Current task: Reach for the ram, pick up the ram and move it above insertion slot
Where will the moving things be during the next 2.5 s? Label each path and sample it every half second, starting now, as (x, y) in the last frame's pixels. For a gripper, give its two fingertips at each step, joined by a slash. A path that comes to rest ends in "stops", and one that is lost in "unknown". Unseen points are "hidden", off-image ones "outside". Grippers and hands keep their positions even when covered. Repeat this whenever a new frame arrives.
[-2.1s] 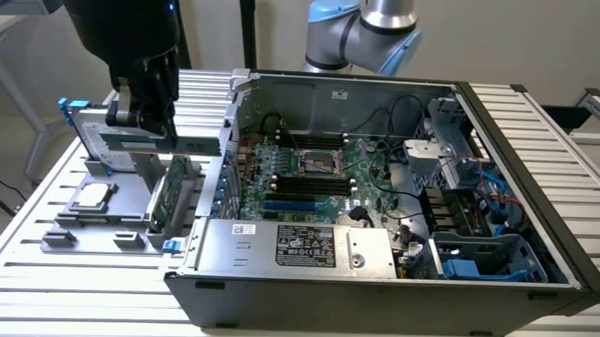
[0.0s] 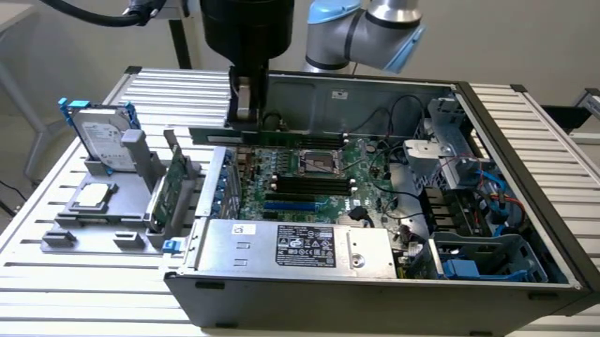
green RAM stick: (246, 138) (260, 134) (272, 129) (283, 125) (294, 121) (307, 119)
black robot gripper: (249, 142)/(250, 136) (265, 138)/(266, 132) (277, 133)/(278, 126) (287, 128)/(288, 122) (300, 125)/(301, 119) (313, 123)/(314, 117)

